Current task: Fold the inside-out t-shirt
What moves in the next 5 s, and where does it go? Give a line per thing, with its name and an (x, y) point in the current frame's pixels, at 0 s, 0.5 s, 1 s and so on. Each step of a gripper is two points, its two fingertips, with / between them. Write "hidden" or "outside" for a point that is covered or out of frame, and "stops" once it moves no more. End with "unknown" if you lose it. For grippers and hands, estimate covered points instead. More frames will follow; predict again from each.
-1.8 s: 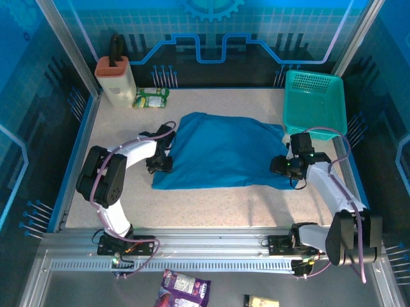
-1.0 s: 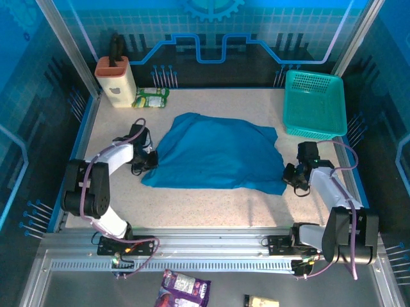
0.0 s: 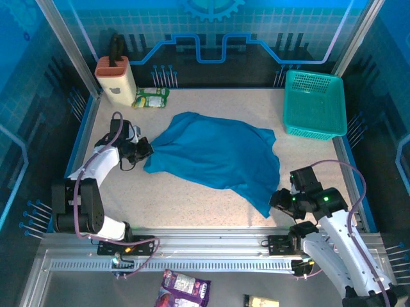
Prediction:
robot's left gripper: (152, 152)/(152, 152) (152, 155)/(152, 155) (152, 156)/(152, 156) (152, 156)/(152, 156) (151, 156)/(152, 156) (151, 159)/(151, 159) (149, 167)/(149, 167) (150, 175)/(153, 172) (166, 190)/(171, 187) (170, 206)/(176, 203) (172, 210)/(176, 208)
robot's right gripper: (272, 202)/(282, 208) (258, 199)/(266, 201) (241, 183)/(246, 184) (231, 200)/(233, 200) (227, 201)/(235, 198) (220, 206)/(227, 202) (255, 185)/(256, 185) (276, 177)/(277, 177) stops

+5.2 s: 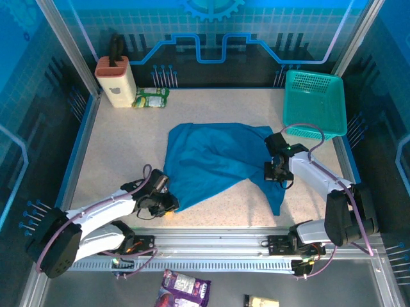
blue t-shirt: (220, 161) (221, 161) (221, 161) (222, 160) (224, 159) (234, 136) (232, 111) (215, 94) (228, 95) (245, 90) (230, 102)
robot's left gripper: (172, 210)/(177, 208) (173, 210)/(177, 208) (183, 206)/(186, 204) (183, 206)/(188, 204) (181, 193)/(181, 193) (152, 137)/(153, 137) (133, 78)/(133, 78) (132, 75)/(132, 75) (113, 52)/(113, 51) (126, 59)/(126, 59) (114, 66)/(114, 66)
robot's right gripper: (274, 178)/(274, 178) (273, 178)/(273, 178) (273, 178)/(273, 178) (273, 176)/(273, 176) (275, 171)/(275, 171) (301, 113)/(301, 113) (326, 69)/(327, 69) (346, 39)/(347, 39) (306, 57)/(307, 57) (342, 40)/(343, 40) (337, 51)/(337, 51)

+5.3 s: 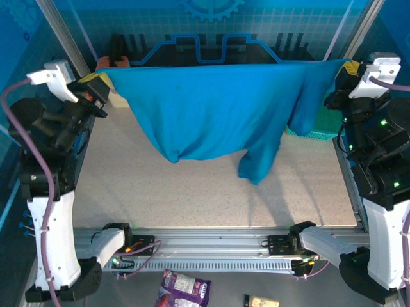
blue t-shirt: (220, 110) (217, 123) (216, 69) (224, 130) (224, 155) (226, 157) (226, 157) (226, 157) (226, 156) (224, 155) (223, 154)
robot's left gripper: (103, 73)/(103, 73) (125, 73)/(125, 73) (121, 41)/(121, 41) (143, 157)/(143, 157) (147, 173)/(151, 169) (167, 130)/(172, 129) (173, 130)/(179, 131) (176, 134)/(181, 134) (179, 135)/(185, 136) (180, 139)/(181, 139) (158, 122)/(159, 122)
robot's right gripper: (349, 62)/(350, 62) (314, 55)/(314, 55) (307, 39)/(307, 39) (285, 145)/(285, 145) (279, 168)/(286, 169) (251, 148)/(258, 149) (241, 142)/(248, 142) (230, 139)/(237, 139) (212, 133)/(221, 133) (201, 135)/(209, 137) (210, 134)/(217, 138)

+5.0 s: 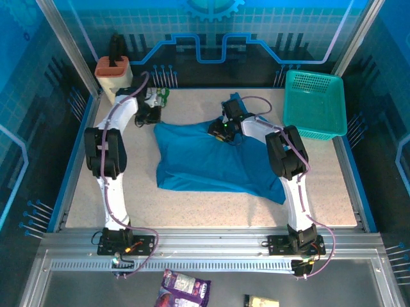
blue t-shirt: (223, 154) (221, 153) (222, 153) (222, 153) (221, 153) (223, 154) (226, 156) (230, 158) stops
robot's left gripper: (158, 122)/(158, 122) (135, 114)/(140, 112) (162, 121)/(169, 120) (166, 120)/(173, 122) (167, 121)/(168, 121) (161, 115)/(162, 115) (182, 180)/(188, 179) (166, 165)/(172, 163) (163, 165)/(167, 164) stops
robot's right gripper: (210, 134)/(217, 138) (209, 134)/(216, 137) (205, 124)/(213, 127) (197, 124)/(204, 125) (197, 137)/(204, 139) (205, 137)/(212, 138) (216, 135)/(222, 137) (186, 163)/(191, 163) (185, 176)/(191, 176) (182, 180)/(185, 181) (183, 178)/(183, 178)

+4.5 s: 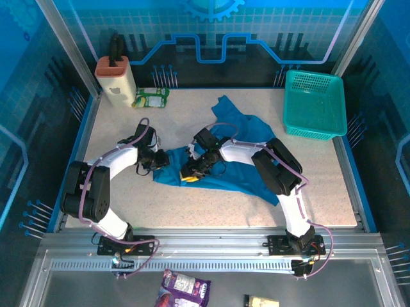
robot's left gripper: (163, 165)/(167, 164) (163, 165)/(167, 164) (161, 162)/(165, 161) (160, 160)/(164, 159) (164, 164)/(168, 162) (167, 190)/(174, 187) (169, 190)/(174, 188) (169, 189)/(174, 188) (169, 189)/(173, 187) (173, 179)/(173, 179) (163, 123)/(163, 123)
robot's right gripper: (182, 180)/(186, 181) (182, 178)/(183, 178) (184, 173)/(184, 173) (168, 175)/(173, 172) (194, 158)/(200, 157) (205, 156)/(211, 155) (207, 157)/(212, 157) (208, 156)/(213, 156) (209, 156)/(214, 156) (209, 156)/(214, 156) (228, 146)/(232, 146)

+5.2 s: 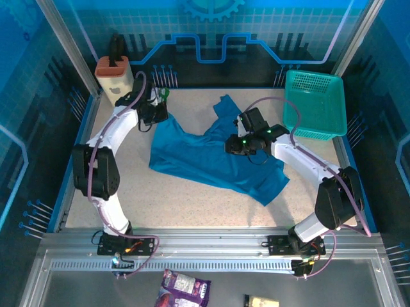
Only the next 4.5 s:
robot's left gripper: (165, 117)/(165, 117) (148, 105)/(155, 102) (151, 151)/(158, 148) (155, 157)/(161, 154) (154, 158)/(161, 154) (155, 154)/(161, 150) (158, 152)/(161, 149) (160, 152)/(160, 151) (160, 152)/(160, 152) (158, 146)/(158, 145)
robot's right gripper: (227, 149)/(231, 150) (230, 161)/(234, 161) (247, 172)/(253, 173) (248, 171)/(254, 173) (250, 177)/(256, 178) (251, 177)/(256, 179) (251, 177)/(257, 179) (259, 195)/(266, 197) (257, 203)/(266, 205) (262, 196)/(262, 196)

